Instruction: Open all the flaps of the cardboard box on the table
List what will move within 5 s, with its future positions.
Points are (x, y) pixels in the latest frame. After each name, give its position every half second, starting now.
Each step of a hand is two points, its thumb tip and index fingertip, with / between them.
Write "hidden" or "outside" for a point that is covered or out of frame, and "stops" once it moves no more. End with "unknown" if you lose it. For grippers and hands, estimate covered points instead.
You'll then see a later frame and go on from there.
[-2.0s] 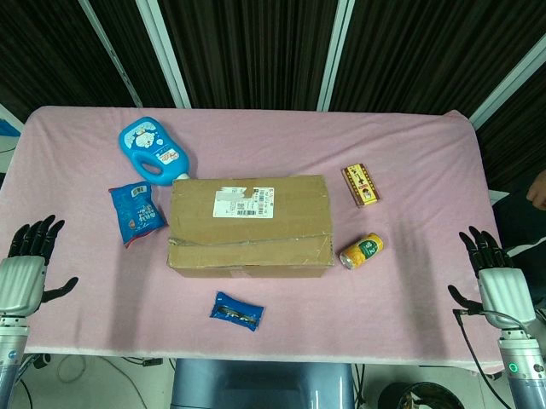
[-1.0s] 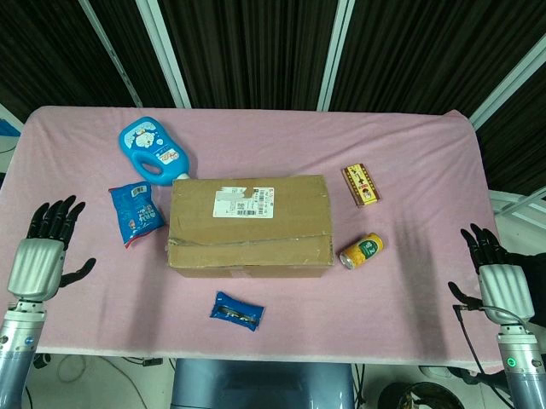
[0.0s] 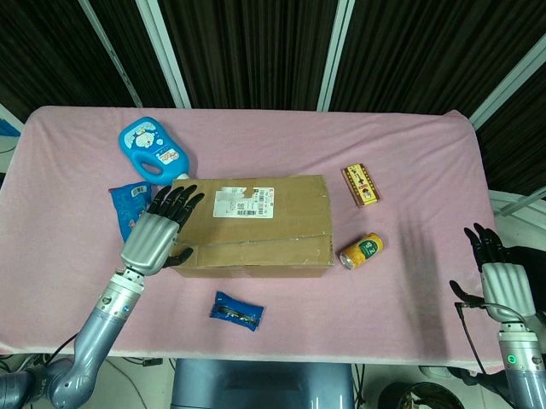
brown cardboard box: (250, 227) (250, 227) (250, 227) (250, 218) (250, 195) (250, 227) stops
left robot hand: (191, 250)/(203, 194) (196, 247)/(210, 195) (199, 228)/(217, 176) (195, 175)/(209, 129) (186, 130)/(200, 84) (175, 162)/(183, 107) (89, 242)/(79, 185) (64, 265)/(50, 210) stops
right robot hand: (451, 282)/(465, 228) (451, 282)/(467, 228) (452, 281)/(467, 228) (452, 281)/(469, 229) (453, 282)/(471, 229) (456, 280)/(475, 228) (459, 273)/(479, 219) (421, 226)/(415, 188) (368, 197)/(346, 176) (329, 188)/(310, 172) (312, 190)/(295, 179)

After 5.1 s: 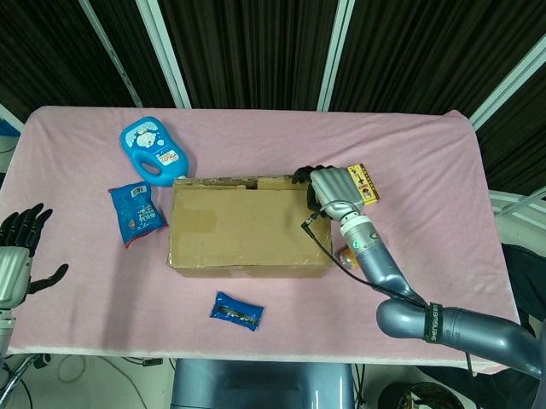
brown cardboard box: (250, 227) (250, 227) (250, 227) (250, 228) (250, 228) (249, 228) (248, 228) (247, 229) (249, 249) (250, 258) (251, 251)
left robot hand: (67, 266)/(51, 210) (67, 265)/(50, 210) (67, 265)/(50, 210) (67, 265)/(50, 210) (68, 265)/(52, 210) (68, 264)/(52, 209) (68, 264)/(53, 209) (69, 265)/(54, 210) (70, 266)/(56, 211) (72, 265)/(60, 211) (81, 260)/(74, 207)
right robot hand: (310, 191)/(293, 181) (308, 190)/(293, 181) (308, 191)/(293, 185) (305, 191)/(291, 181) (299, 182)/(283, 175) (299, 183)/(281, 174) (301, 193)/(283, 182) (309, 209)/(289, 198) (329, 230)/(308, 218) (362, 246)/(353, 214) (402, 260)/(411, 199)

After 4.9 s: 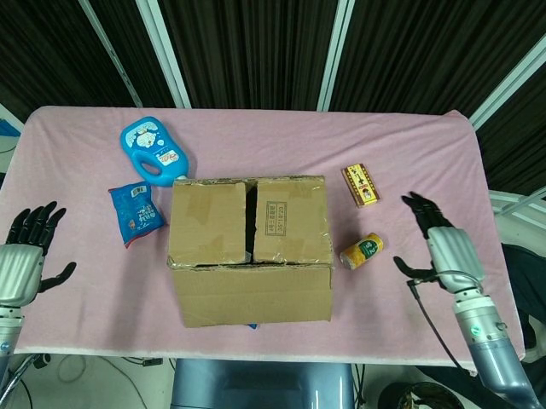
brown cardboard box: (251, 251) (251, 251) (251, 251) (251, 251) (251, 251) (251, 251) (251, 250) (250, 250) (249, 250) (239, 246) (237, 247)
left robot hand: (74, 263)/(65, 210) (121, 239)/(131, 187) (186, 227)/(216, 186) (231, 223)/(264, 202) (243, 228)/(270, 217) (245, 232)/(267, 226) (246, 228)/(269, 221) (232, 226)/(257, 215) (190, 230)/(215, 212) (143, 238)/(170, 219) (106, 241)/(130, 224)
right robot hand: (395, 258)/(403, 197) (447, 268)/(463, 214) (465, 267)/(485, 217) (467, 265)/(489, 216) stops

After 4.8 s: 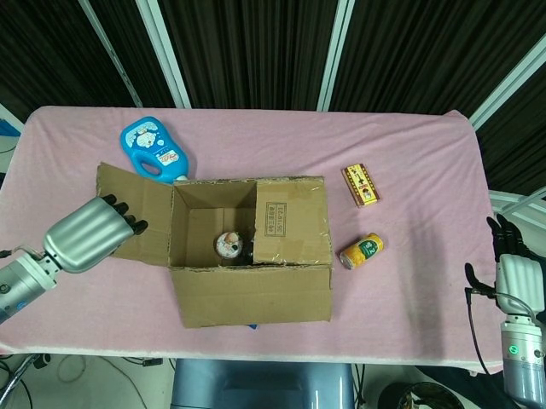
brown cardboard box: (233, 245) (241, 250) (241, 250) (241, 250) (241, 250) (241, 250) (244, 250) (249, 251) stops
left robot hand: (117, 244)/(146, 224) (93, 237)/(111, 223) (70, 260)/(69, 223) (56, 275)/(45, 222) stops
right robot hand: (467, 264)/(488, 218) (467, 262)/(486, 216) (411, 240)/(403, 195) (339, 229)/(312, 193) (275, 233)/(249, 214) (263, 235)/(245, 225) (265, 236)/(250, 230) (270, 235)/(256, 230) (273, 232)/(259, 225) (281, 225)/(267, 216) (291, 217)/(278, 205)

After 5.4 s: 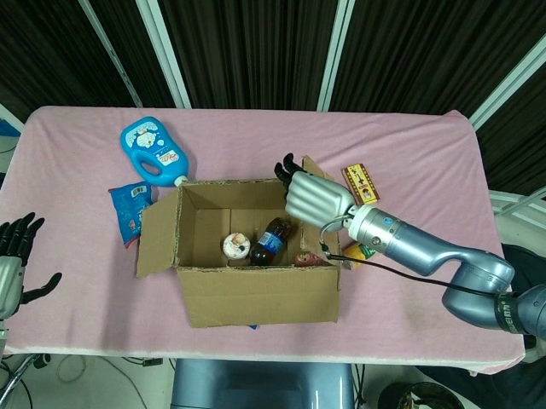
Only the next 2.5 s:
brown cardboard box: (251, 249) (253, 248) (257, 247) (264, 247) (263, 248) (258, 249)
right robot hand: (300, 210)/(287, 196) (334, 196)/(322, 181) (346, 195)/(331, 177) (374, 195)/(358, 177) (390, 205)/(370, 179) (409, 245)/(406, 195)

